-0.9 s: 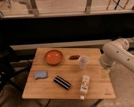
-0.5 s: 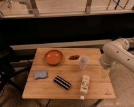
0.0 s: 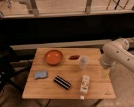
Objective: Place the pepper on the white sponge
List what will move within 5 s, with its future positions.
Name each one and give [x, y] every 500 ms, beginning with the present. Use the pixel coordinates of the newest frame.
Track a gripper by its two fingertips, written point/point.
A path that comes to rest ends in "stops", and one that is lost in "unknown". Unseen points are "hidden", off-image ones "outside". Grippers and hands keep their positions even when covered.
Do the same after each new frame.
robot's right gripper: [103, 77]/[99, 62] [103, 77]/[99, 62] [103, 77]/[99, 62] [103, 77]/[99, 62] [99, 73]/[95, 59] [96, 70]/[92, 56] [90, 66]/[86, 52] [87, 63]/[82, 51] [86, 62]/[80, 50] [84, 61]/[78, 50] [82, 60]/[75, 49]

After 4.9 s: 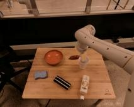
robot's right gripper: [82, 61]/[75, 49] [81, 60]/[74, 49] [78, 57]/[74, 51] [75, 57]/[72, 52] [72, 56]/[71, 55] [71, 56]/[70, 55] [73, 59]/[68, 53] [74, 61]/[67, 52] [71, 60]/[66, 54] [74, 60]/[68, 53] [73, 61]/[65, 52]

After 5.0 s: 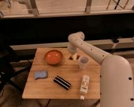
robot's right gripper: [73, 61]/[65, 52] [76, 62]/[68, 53] [74, 62]/[67, 53] [77, 62]/[70, 53] [75, 62]/[69, 53] [78, 63]/[71, 54] [78, 63]/[72, 54] [78, 63]/[72, 54] [79, 63]/[73, 54] stops

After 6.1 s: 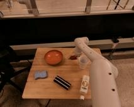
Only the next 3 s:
robot's right gripper: [79, 63]/[73, 55] [78, 63]/[72, 55] [77, 61]/[71, 54] [77, 62]/[71, 54] [75, 60]/[73, 57] [74, 58]/[74, 57] [75, 57]/[74, 57]

